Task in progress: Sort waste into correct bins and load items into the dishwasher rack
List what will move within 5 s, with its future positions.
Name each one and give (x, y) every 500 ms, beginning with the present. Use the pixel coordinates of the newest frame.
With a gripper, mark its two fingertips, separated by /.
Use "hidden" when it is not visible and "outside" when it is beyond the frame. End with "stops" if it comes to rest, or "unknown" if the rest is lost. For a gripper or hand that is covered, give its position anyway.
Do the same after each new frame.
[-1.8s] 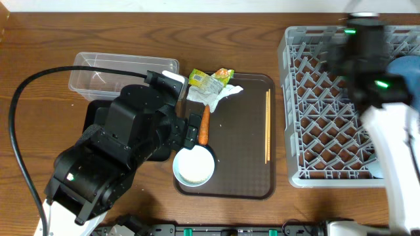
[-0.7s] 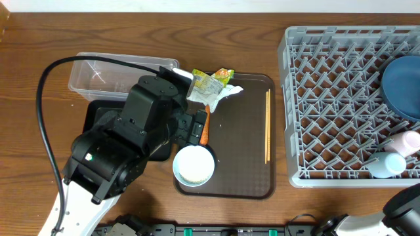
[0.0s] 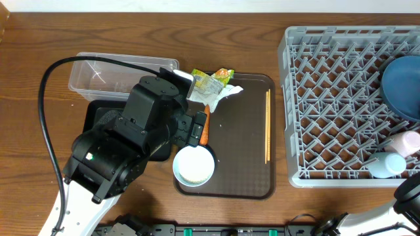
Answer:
dark blue plate: (413, 88) (416, 77) (403, 38) hidden hidden hidden hidden (409, 66) (401, 66) (393, 66) (385, 67)
robot's right gripper: outside outside outside outside outside outside outside outside outside (397, 41)/outside (369, 53)/(401, 36)

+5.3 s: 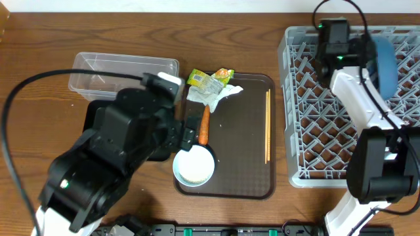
dark blue plate: (382, 68) (358, 78) stops
light blue bowl: (194, 166) (194, 166) (194, 166) (194, 166) (193, 166) (192, 165) (192, 165) (192, 165) (175, 146) (155, 125) (149, 122)
white rice: (195, 166) (195, 166) (195, 166) hidden hidden hidden hidden hidden hidden (148, 131) (144, 135)
robot's left gripper: (155, 97)/(195, 112) (141, 102)/(182, 114) (159, 127)/(193, 141) (180, 162)/(201, 173) (196, 178)/(208, 188) (206, 179)/(207, 179) (207, 178)/(208, 179) (205, 179)/(206, 180) (213, 156)/(213, 156) (168, 117)/(169, 117) (155, 115)/(155, 115)
robot's right gripper: (336, 61)/(369, 47) (264, 77)/(296, 72) (253, 85)/(282, 84) stops

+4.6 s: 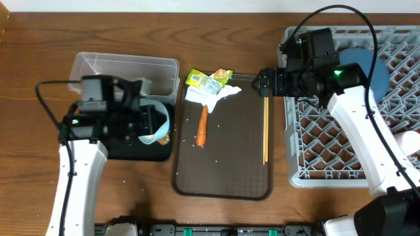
light blue bowl: (151, 121) (149, 122) (149, 123) (151, 123) (150, 126) (150, 127) (151, 127) (152, 128) (153, 129) stops
white rice: (148, 131) (143, 137) (140, 141) stops
robot's left gripper: (165, 118)/(165, 118) (151, 116)/(151, 116) (151, 120)/(151, 120) (151, 120)/(151, 120) (151, 122)/(151, 122) (151, 124)/(151, 124) (151, 123)/(151, 123) (151, 124)/(151, 124) (153, 125)/(153, 125) stops

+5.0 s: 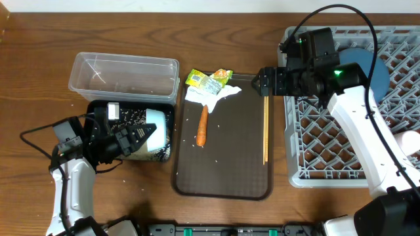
light blue bowl: (155, 130) (152, 124) (150, 118) (151, 122) (153, 119) (153, 117) (157, 117) (183, 122) (215, 128) (209, 136) (217, 137)
robot's left gripper: (154, 126)/(154, 126) (149, 121)/(149, 121) (148, 116)/(148, 116) (148, 116)/(148, 116) (148, 114)/(148, 114) (151, 115)/(151, 114) (152, 110)/(152, 110) (184, 113)/(184, 113) (219, 126)/(219, 126) (218, 141)/(219, 141) (229, 144)/(230, 145)
robot's right gripper: (254, 83)/(284, 84) (254, 83)/(284, 84) (254, 82)/(284, 83) (255, 83)/(284, 84) (255, 83)/(284, 84) (255, 83)/(284, 85) (254, 82)/(284, 83) (255, 83)/(284, 84) (275, 78)/(304, 87) (273, 80)/(301, 89) (258, 84)/(287, 88)

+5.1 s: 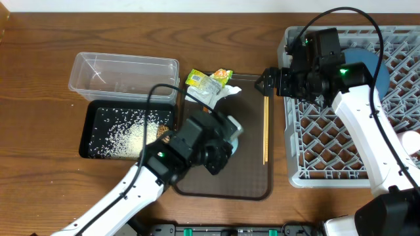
light blue bowl: (220, 137) (226, 133) (263, 105) (299, 77) (321, 80) (322, 79) (318, 73) (316, 74) stops
robot's left gripper: (232, 148)/(233, 148) (240, 146)/(240, 146) (257, 92)/(258, 93) (307, 57)/(307, 57) (330, 78)/(330, 78) (321, 61)/(322, 60) (327, 63)/(327, 62) (289, 54)/(296, 51) (174, 64)/(189, 62) (102, 106)/(131, 98) (96, 107)/(132, 97)
robot's right gripper: (258, 84)/(287, 88) (256, 89)/(286, 92) (309, 71)/(341, 84) (338, 82)/(370, 101) (343, 85)/(376, 105) (343, 87)/(375, 107) (342, 90)/(374, 110) (340, 91)/(370, 107) (328, 86)/(349, 100) (327, 91)/(328, 92) (338, 81)/(338, 81)

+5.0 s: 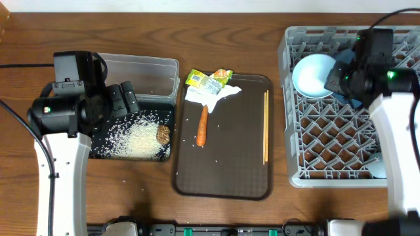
light blue bowl: (315, 76) (330, 86) (346, 95) (355, 101) (354, 101) (355, 97) (364, 84) hidden hidden (335, 83) (335, 82)
robot's right gripper: (338, 81)/(338, 81) (361, 70)/(361, 70) (343, 75)/(343, 75) (323, 81)/(329, 80) (366, 85)/(391, 99) (366, 99)/(378, 107) (379, 100)/(379, 100) (385, 82)/(385, 82) (365, 79)/(365, 79) (344, 82)/(344, 82) (347, 77)/(347, 77)

